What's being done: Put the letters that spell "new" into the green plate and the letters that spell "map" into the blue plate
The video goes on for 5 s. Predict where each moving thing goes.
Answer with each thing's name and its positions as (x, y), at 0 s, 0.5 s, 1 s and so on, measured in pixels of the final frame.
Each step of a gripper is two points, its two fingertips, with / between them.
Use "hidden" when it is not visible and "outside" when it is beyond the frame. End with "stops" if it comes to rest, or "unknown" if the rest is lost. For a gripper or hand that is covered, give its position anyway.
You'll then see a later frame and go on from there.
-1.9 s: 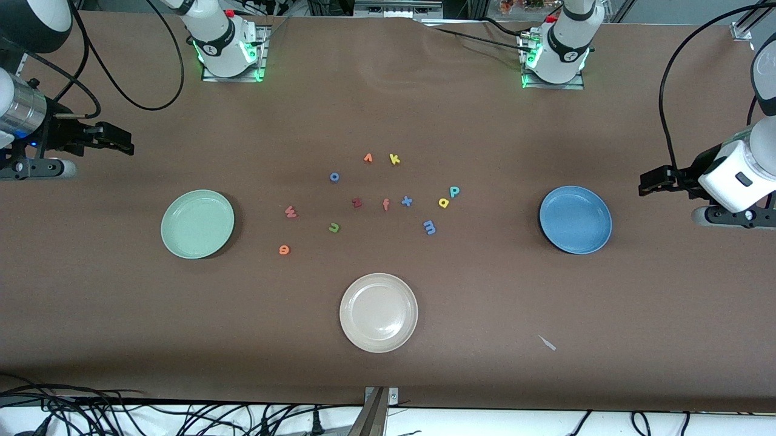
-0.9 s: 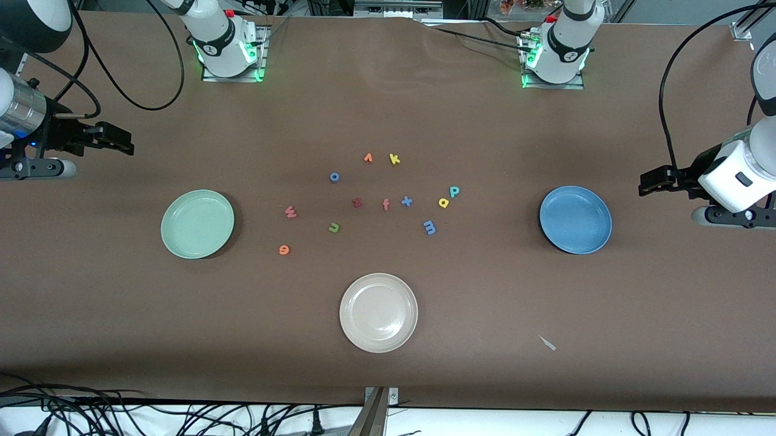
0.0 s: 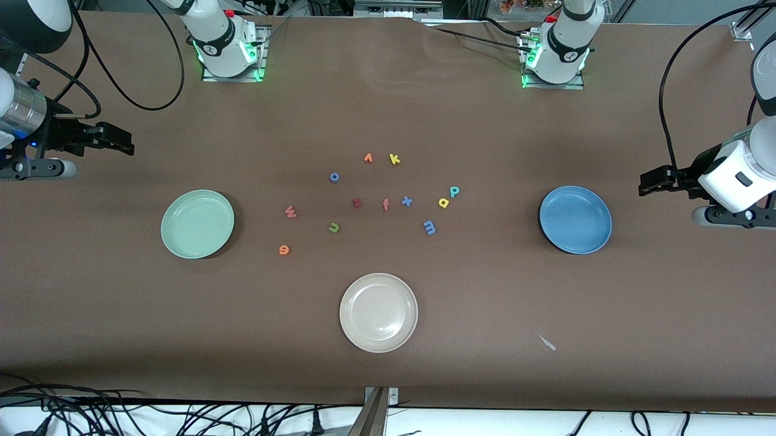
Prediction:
robot's left gripper: (642, 191)/(687, 193) (642, 191)/(687, 193) (642, 191)/(687, 193) (642, 191)/(687, 193) (642, 191)/(687, 193) (642, 191)/(687, 193) (642, 191)/(687, 193) (641, 191)/(687, 193) (635, 191)/(680, 193) (578, 194)/(621, 193) (504, 207)/(542, 201)

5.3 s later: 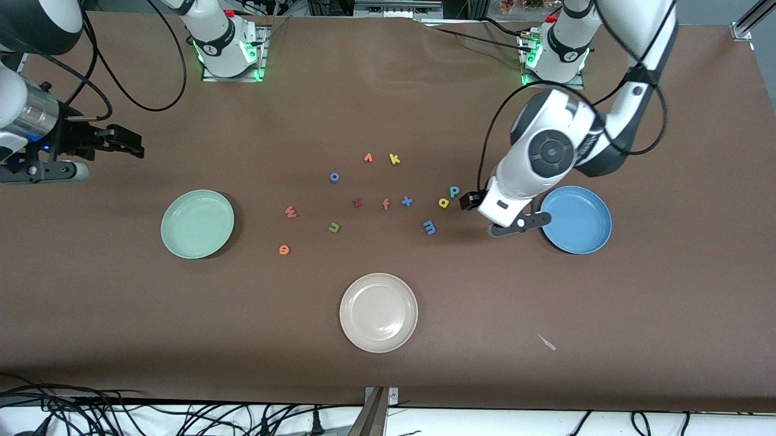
robot's left gripper: (468, 206)/(503, 198) (445, 198)/(475, 190) (450, 195)/(473, 189) (455, 195)/(474, 190) (449, 193)/(468, 188) (447, 193)/(466, 188) (448, 193)/(462, 190) (451, 194)/(460, 192) (495, 194)/(505, 192) (585, 208)/(596, 206) (599, 225)/(609, 224)
robot's right gripper: (97, 157)/(142, 154) (142, 175)/(184, 169) (183, 193)/(223, 186) (220, 203)/(256, 196) (240, 208)/(273, 200) (260, 213)/(291, 205) (270, 214)/(300, 205) (274, 217)/(301, 207) (280, 216)/(300, 208) (287, 215)/(296, 212) (281, 220)/(289, 217)

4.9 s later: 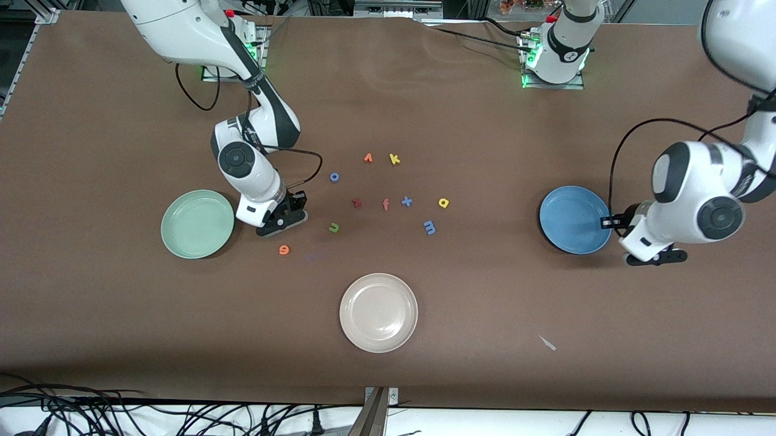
robot's left gripper: (605, 222)/(616, 221) (587, 231)/(605, 229) (570, 225)/(607, 219) (486, 214)/(518, 200) (452, 222)/(473, 201) (443, 218)/(460, 198) (438, 209)/(451, 194) (437, 209)/(449, 195) (438, 207)/(445, 200) (440, 208)/(446, 202) (493, 212)/(501, 206)
robot's right gripper: (286, 218)/(294, 215) (244, 221)/(254, 218) (209, 221)/(219, 220) (195, 223)/(217, 222) (211, 226)/(245, 230) (250, 230)/(281, 240) (267, 241)/(296, 251) (272, 243)/(297, 252) (274, 247)/(293, 254) (279, 249)/(290, 253) (280, 250)/(289, 253)

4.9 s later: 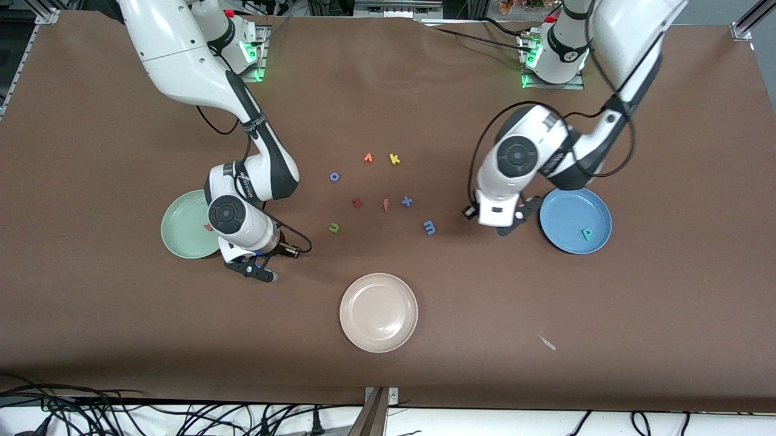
robot's left gripper: (475, 210)/(482, 204) (552, 215)/(560, 211) (571, 216)/(581, 212) (558, 225)/(588, 215) (488, 217)/(519, 201) (425, 214)/(455, 203) (413, 224)/(441, 213) (421, 230)/(444, 219) (417, 225)/(436, 216) (424, 224)/(432, 220) (451, 228)/(460, 223)
robot's right gripper: (281, 251)/(289, 254) (260, 240)/(270, 242) (222, 220)/(232, 221) (201, 218)/(210, 217) (190, 217)/(221, 216) (237, 213)/(269, 219) (279, 214)/(309, 225) (310, 223)/(337, 237) (320, 222)/(346, 236) (327, 223)/(345, 232) (330, 225)/(343, 231)

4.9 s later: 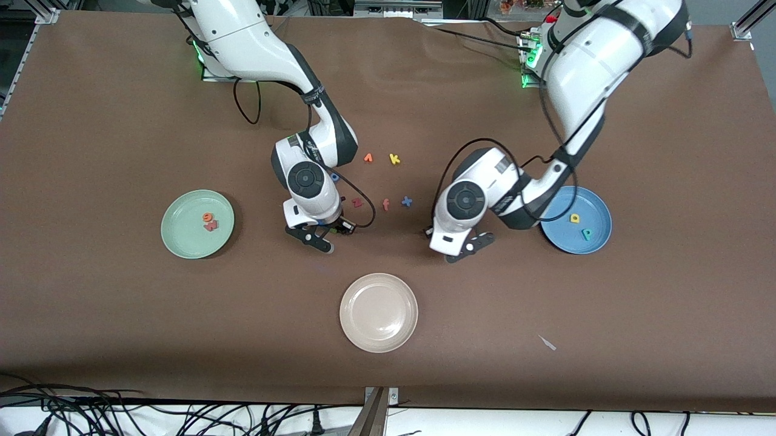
robot's left gripper: (440, 228)/(448, 224) (543, 210)/(553, 206) (564, 218)/(573, 216) (564, 224)/(585, 220) (618, 206)/(661, 194) (651, 197)/(701, 191) (667, 195)/(715, 192) (657, 202)/(705, 200) (651, 196)/(699, 195) (648, 191)/(695, 193) (647, 190)/(694, 192)
robot's right gripper: (330, 224)/(343, 231) (333, 226)/(340, 230) (324, 229)/(331, 232) (279, 220)/(288, 222) (226, 204)/(236, 205) (194, 208)/(205, 209) (192, 206)/(226, 207) (213, 195)/(248, 198) (220, 191)/(256, 194) (159, 186)/(199, 188) (108, 150)/(152, 156)

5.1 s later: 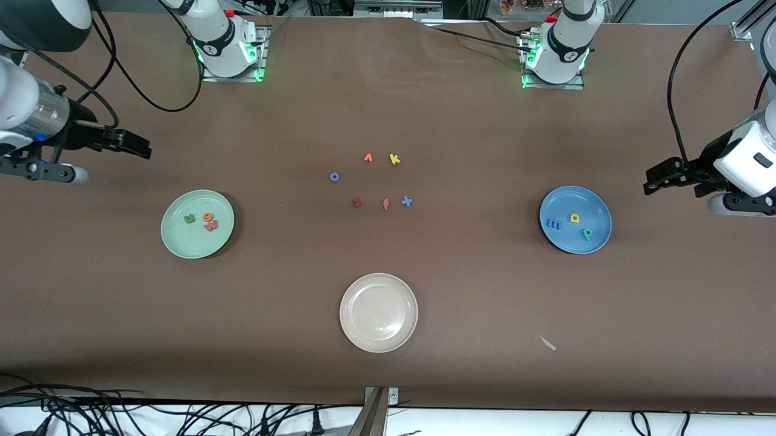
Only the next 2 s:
robot's right gripper: (104, 148)/(148, 155) (89, 148)/(132, 156) (88, 158)/(132, 164) (88, 161)/(132, 167) unknown

